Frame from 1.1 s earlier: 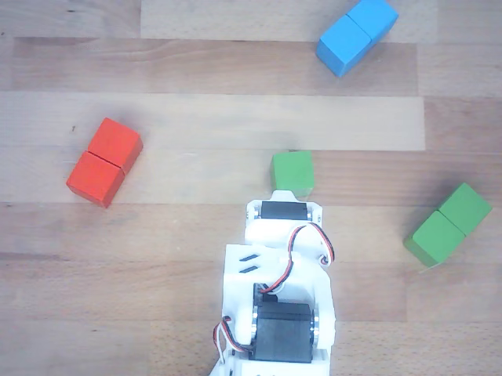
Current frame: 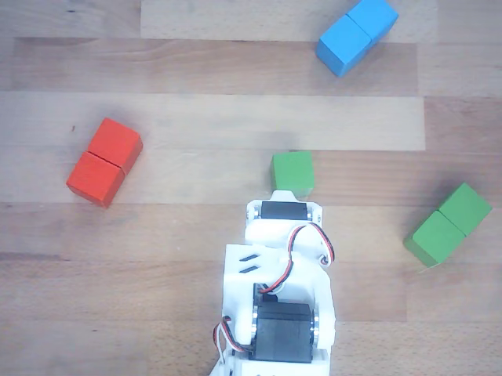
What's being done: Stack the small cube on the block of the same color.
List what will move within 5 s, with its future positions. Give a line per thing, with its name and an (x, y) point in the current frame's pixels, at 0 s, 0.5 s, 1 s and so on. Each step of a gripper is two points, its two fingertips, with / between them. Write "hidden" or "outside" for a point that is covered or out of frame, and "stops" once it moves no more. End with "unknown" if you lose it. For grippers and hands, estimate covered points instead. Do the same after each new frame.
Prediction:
white robot gripper: (281, 258)/(281, 268) (281, 258)/(281, 268) (281, 258)/(281, 268) (284, 235)/(284, 245) (288, 204)/(288, 215) (288, 161)/(289, 213) (289, 141)/(290, 204) (290, 143)/(291, 197) (290, 148)/(291, 196) (290, 154)/(292, 195) (296, 153)/(297, 189)

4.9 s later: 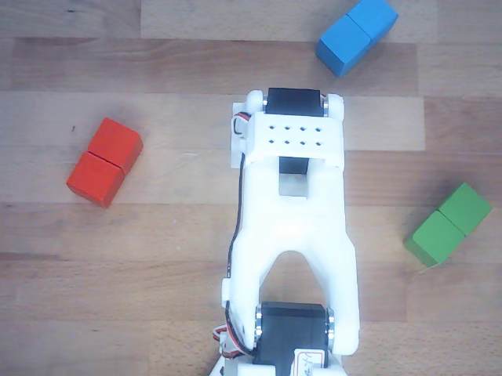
white robot gripper: (290, 158)/(292, 193) (318, 133)/(315, 171) (415, 139)/(398, 174) (475, 182)/(446, 211) (483, 202)/(450, 228) (480, 202)/(449, 227) (487, 194)/(448, 227) (478, 181)/(433, 223) (387, 151)/(364, 205) (296, 121)/(295, 186) (291, 167)/(291, 214)

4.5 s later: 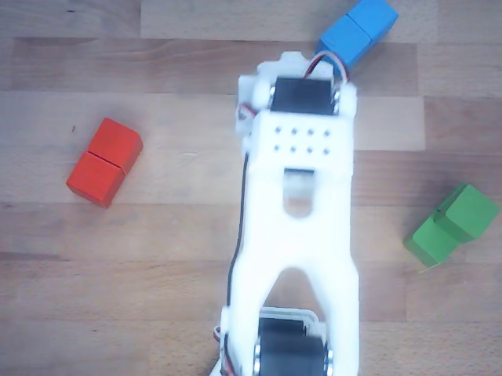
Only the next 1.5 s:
white robot gripper: (296, 121)/(295, 186) (291, 167)/(291, 214) (287, 212)/(287, 241) (282, 258)/(282, 268)

